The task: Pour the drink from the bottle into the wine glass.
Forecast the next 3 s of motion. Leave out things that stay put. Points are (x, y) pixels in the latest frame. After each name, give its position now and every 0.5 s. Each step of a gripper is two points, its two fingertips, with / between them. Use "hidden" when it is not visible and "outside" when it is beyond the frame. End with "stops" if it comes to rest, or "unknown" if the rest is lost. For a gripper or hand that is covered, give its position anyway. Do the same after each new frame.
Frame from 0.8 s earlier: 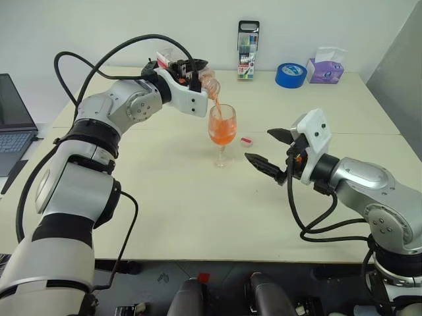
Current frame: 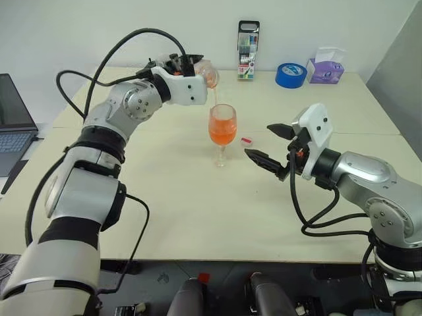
clear plastic bottle with orange drink: (184, 67) (161, 92) (150, 116) (150, 127) (150, 129) (152, 129) (154, 128)
left gripper: (204, 57)/(194, 75) (156, 79)/(173, 86) (137, 104)/(161, 105) (135, 117)/(162, 116) (131, 130)/(165, 131) (122, 106)/(157, 114) (123, 69)/(155, 86)
right gripper: (266, 127)/(245, 150) (256, 105)/(233, 131) (236, 87)/(214, 115) (224, 84)/(204, 114) (224, 87)/(205, 119) (241, 95)/(224, 127) (269, 103)/(252, 134)

